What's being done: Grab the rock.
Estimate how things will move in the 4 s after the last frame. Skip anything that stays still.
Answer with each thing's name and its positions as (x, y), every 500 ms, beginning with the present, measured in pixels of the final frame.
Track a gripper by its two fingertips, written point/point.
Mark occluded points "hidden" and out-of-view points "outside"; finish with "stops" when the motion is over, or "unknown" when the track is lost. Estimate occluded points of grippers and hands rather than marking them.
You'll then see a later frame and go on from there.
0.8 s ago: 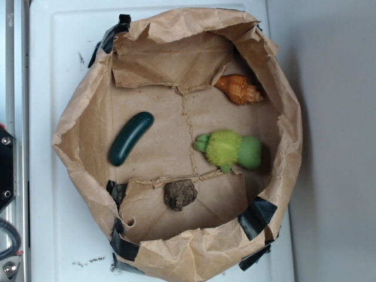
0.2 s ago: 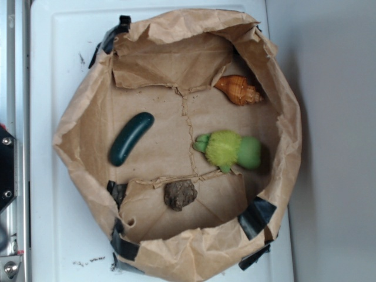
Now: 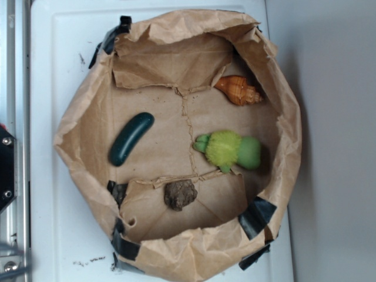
black robot gripper: outside outside (109, 103)/(173, 106) (148, 104)/(203, 117) (188, 106)/(232, 129) (157, 158)/(199, 187) (159, 181)/(190, 204) (177, 164)/(201, 178) (190, 127)/(216, 137)

